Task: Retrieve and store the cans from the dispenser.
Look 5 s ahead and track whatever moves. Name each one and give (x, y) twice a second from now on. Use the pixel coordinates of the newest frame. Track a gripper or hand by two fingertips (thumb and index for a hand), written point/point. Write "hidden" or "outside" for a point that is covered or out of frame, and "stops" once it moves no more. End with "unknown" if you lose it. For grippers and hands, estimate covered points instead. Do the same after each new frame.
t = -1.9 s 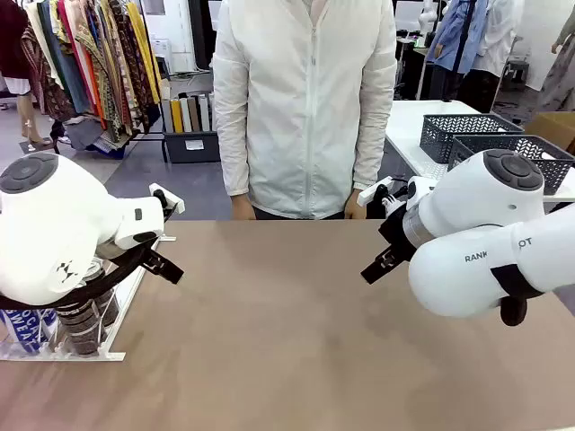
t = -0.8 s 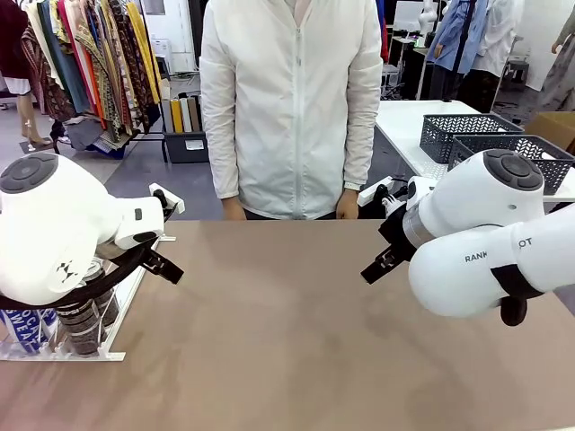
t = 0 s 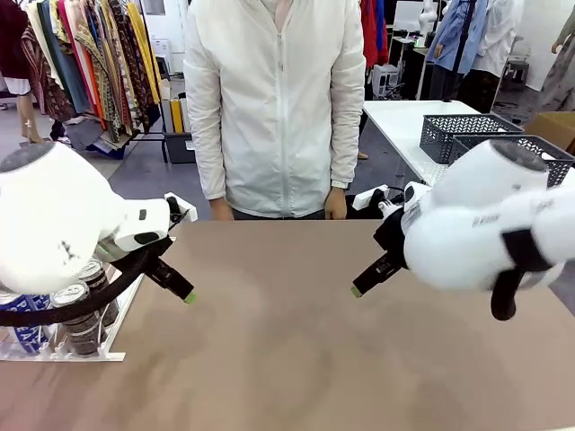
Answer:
dark gray plastic basket: (510, 165) (510, 165) (510, 165) (510, 165) (483, 200) (450, 244) (436, 269) stops
hand on the left: (234, 224)/(227, 234) (249, 227)/(242, 238) (357, 192)/(358, 204) (465, 156)/(475, 171) (444, 167)/(450, 184) (391, 189)/(390, 209) (370, 203)/(365, 223) (310, 208)/(305, 218) (236, 230)/(230, 240) (227, 233)/(221, 242) (226, 233)/(219, 243)
hand on the right: (327, 217)/(333, 225) (348, 214)/(354, 217) (399, 176)/(401, 182) (451, 139)/(449, 147) (454, 155)/(458, 163) (446, 185)/(457, 193) (441, 204)/(452, 211) (374, 214)/(381, 221) (332, 218)/(340, 228) (327, 224)/(334, 233) (330, 224)/(337, 233)
robot's left gripper: (192, 299)/(167, 279) (126, 234)/(108, 245) outside outside outside outside (11, 254)/outside (24, 279)/outside (34, 295)/outside (38, 303)/outside (32, 307)/outside
robot's right gripper: (383, 275)/(354, 291) (430, 243)/(423, 222) (557, 217)/outside (555, 224)/(573, 186) stops

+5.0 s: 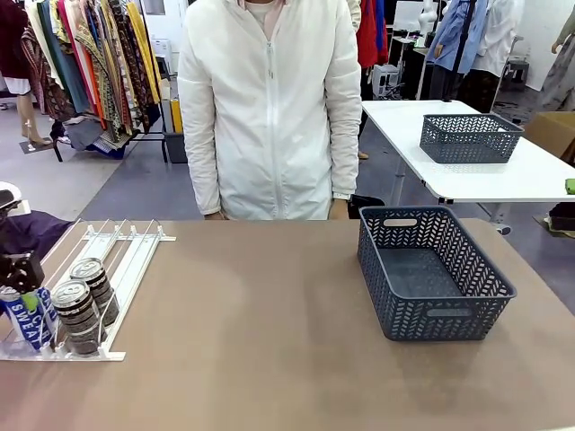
hand on the left: (226, 233)/(219, 243) (238, 232)/(231, 242) (260, 230)/(253, 240) stops
hand on the right: (330, 224)/(337, 233) (337, 221)/(344, 231) (345, 223)/(352, 233) (352, 224)/(359, 234) stops
robot's left gripper: (32, 307)/outside (16, 312)/(14, 312) (13, 312)/(12, 312) (20, 302)/outside outside outside (12, 270)/outside (43, 291)/outside (43, 291)/outside (39, 295)/outside (35, 297)/outside

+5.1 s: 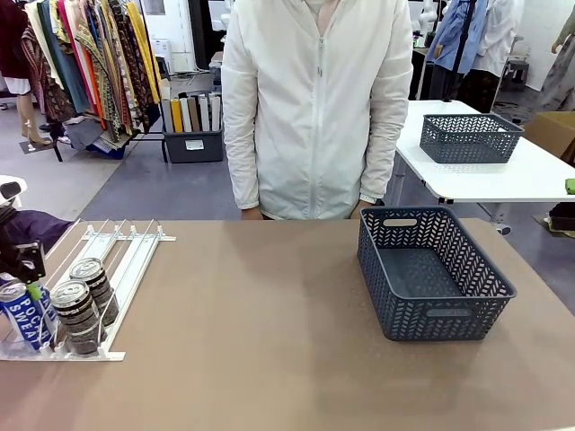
blue Pocari Sweat can: (25, 315) (15, 293) hidden hidden (113, 224) (147, 242) (204, 273) (261, 303) stops
blue Pocari Sweat can: (32, 295) (25, 306) (18, 318) stops
hand on the left: (263, 230)/(256, 240) (263, 229)/(256, 239) (265, 228)/(257, 238) (266, 227)/(258, 237) (267, 225)/(259, 235) outside outside outside outside (279, 224)/(272, 233) (193, 198)/(180, 198)
hand on the right: (350, 224)/(358, 234) (350, 224)/(357, 234) (349, 223)/(357, 233) (349, 222)/(356, 232) (348, 222)/(355, 232) (349, 222)/(356, 232) (352, 223)/(359, 233) (354, 224)/(361, 233) (371, 225)/(377, 235) (386, 227)/(393, 237) (380, 229)/(386, 239)
robot's left gripper: (35, 297)/outside (10, 266)/outside outside outside (26, 194)/outside (235, 261)/(209, 258) (274, 291)/(247, 285) (273, 292)/(247, 286) (281, 284)/(241, 275) (253, 225)/(207, 223) (79, 170)/(48, 199)

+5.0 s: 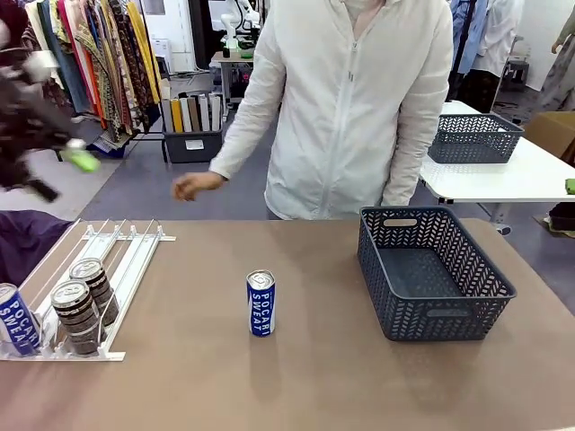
blue Pocari Sweat can: (261, 304) (261, 304) (269, 301) (402, 218) (423, 241) stops
hand on the left: (193, 198)/(180, 198) (214, 226)/(196, 245) (286, 289)/(266, 301) (408, 198)/(415, 214) (418, 215)/(424, 226) (348, 184)/(344, 194) (305, 204)/(300, 212) (278, 219)/(270, 227) (284, 223)/(277, 231) (282, 222)/(275, 230) (274, 223)/(267, 232)
hand on the right: (380, 229)/(386, 239) (365, 231)/(371, 241) (351, 225)/(358, 235) outside outside (379, 221)/(386, 230) (381, 222)/(387, 231) (383, 223)/(389, 232) (384, 222)/(390, 231) (381, 221)/(388, 230) (377, 224)/(383, 233)
robot's left gripper: (79, 170)/(48, 199) outside outside outside outside outside outside (4, 266)/outside (22, 286)/outside (29, 302)/outside (28, 306)/outside

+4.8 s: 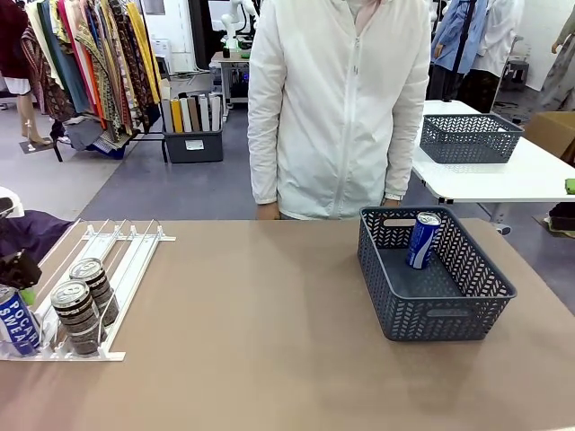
blue Pocari Sweat can: (17, 320) (15, 321) (15, 321) (3, 285) hidden hidden (128, 218) (213, 259) (247, 292) (254, 300) (259, 303)
hand on the left: (279, 222)/(272, 230) (267, 225)/(260, 235) (261, 230)/(254, 240) (259, 232)/(252, 242) (259, 233)/(252, 242) (258, 232)/(250, 242) (256, 232)/(249, 242) outside outside outside outside
hand on the right: (381, 222)/(387, 231) (371, 227)/(377, 237) (365, 227)/(371, 237) stops
robot's left gripper: (28, 303)/outside (22, 312)/outside (23, 311)/outside outside outside outside (108, 208)/(80, 199) (244, 268)/(222, 255) (259, 289)/(237, 278) (267, 302)/(244, 292) (271, 302)/(241, 287)

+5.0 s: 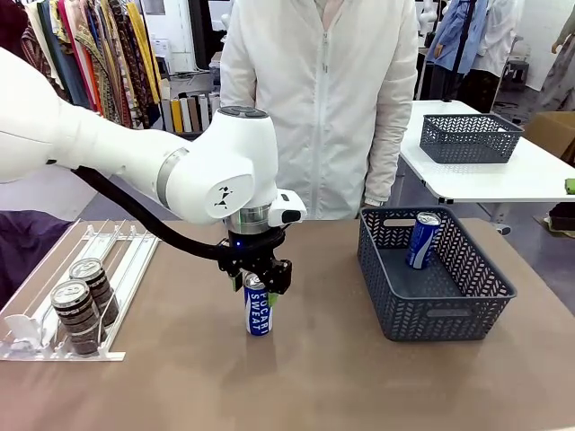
dark gray plastic basket: (434, 273) (434, 273) (434, 273) (434, 273) (434, 273) (434, 273) (434, 273) (434, 273) (434, 273) (434, 273) (444, 257)
blue Pocari Sweat can: (423, 241) (423, 241) (423, 241) (423, 241) (423, 241) (423, 241) (423, 241) (423, 241) (423, 241) (423, 241) (426, 229)
blue Pocari Sweat can: (259, 303) (259, 303) (259, 303) (288, 287) (373, 244) (389, 239) (389, 241) (389, 241) (389, 241) (389, 241) (398, 230)
hand on the left: outside outside (271, 251)/(261, 264) (299, 268)/(287, 282) (393, 225)/(382, 239) (361, 209)/(352, 219) (299, 212)/(292, 217) (279, 217)/(273, 223) (320, 206)/(316, 212) (367, 204)/(358, 235) (375, 200)/(377, 231)
hand on the right: (362, 225)/(368, 235) (362, 220)/(368, 230) (361, 215)/(367, 224) (361, 211)/(367, 221) outside (388, 216)/(394, 225) (390, 219)/(396, 228) (391, 221)/(397, 230) (397, 209)/(406, 216) (430, 197)/(459, 215) (432, 192)/(444, 201)
robot's left gripper: (271, 302)/(241, 287) (271, 256)/(232, 243) (99, 182)/(87, 203) outside outside outside outside (75, 269)/(29, 261) (74, 272)/(27, 263) (80, 290)/(34, 280) (85, 291)/(38, 289)

